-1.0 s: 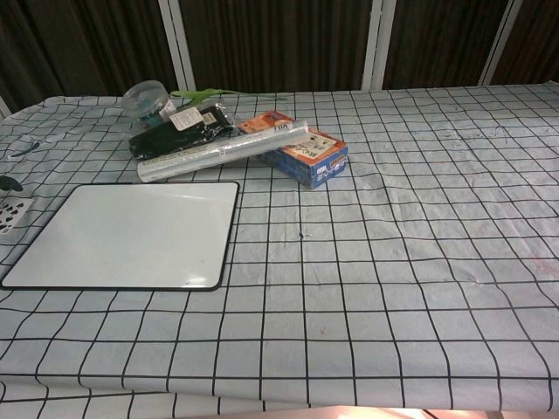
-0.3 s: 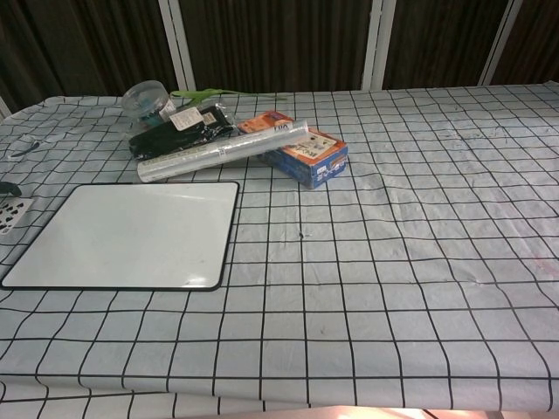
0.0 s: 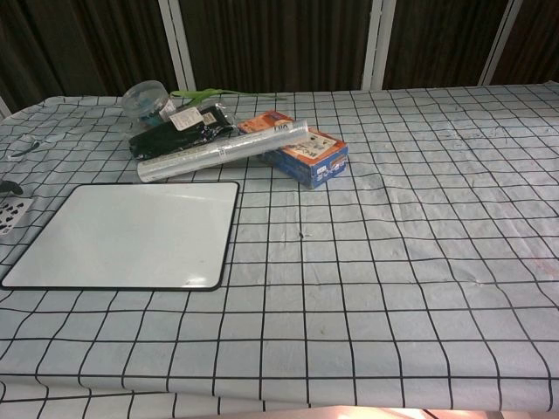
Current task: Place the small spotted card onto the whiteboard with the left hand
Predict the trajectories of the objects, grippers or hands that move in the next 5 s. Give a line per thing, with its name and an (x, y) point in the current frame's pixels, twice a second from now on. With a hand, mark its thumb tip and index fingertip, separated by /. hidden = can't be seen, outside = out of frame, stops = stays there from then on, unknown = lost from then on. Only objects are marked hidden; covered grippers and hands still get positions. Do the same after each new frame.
ten of spades playing card: (7, 215) (7, 216) (5, 218) (7, 217) (18, 203) (98, 189) (136, 222) stops
left robot hand: (0, 233)/(21, 193) (0, 232)/(21, 197) (0, 234)/(20, 200) (0, 233)/(22, 198) (6, 223)/(31, 183) (85, 212)/(113, 168) (120, 235)/(151, 181) (43, 213)/(79, 168) outside outside outside

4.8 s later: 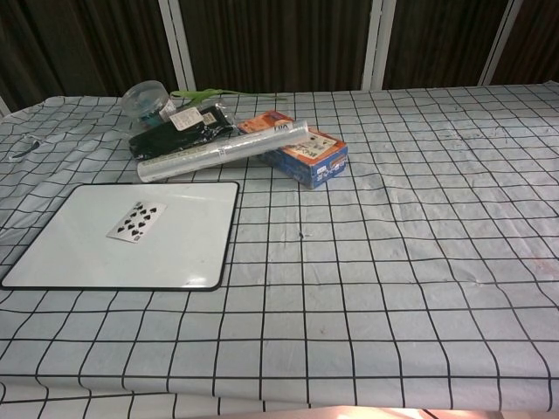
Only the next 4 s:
round teal magnet: hidden hidden hidden hidden (40, 194) (127, 195) (131, 212) stops
left robot hand: outside outside outside outside (42, 204)/(52, 189) (129, 205)/(135, 192) (131, 217)/(138, 207) (138, 217)/(161, 182) (28, 209)/(66, 157)

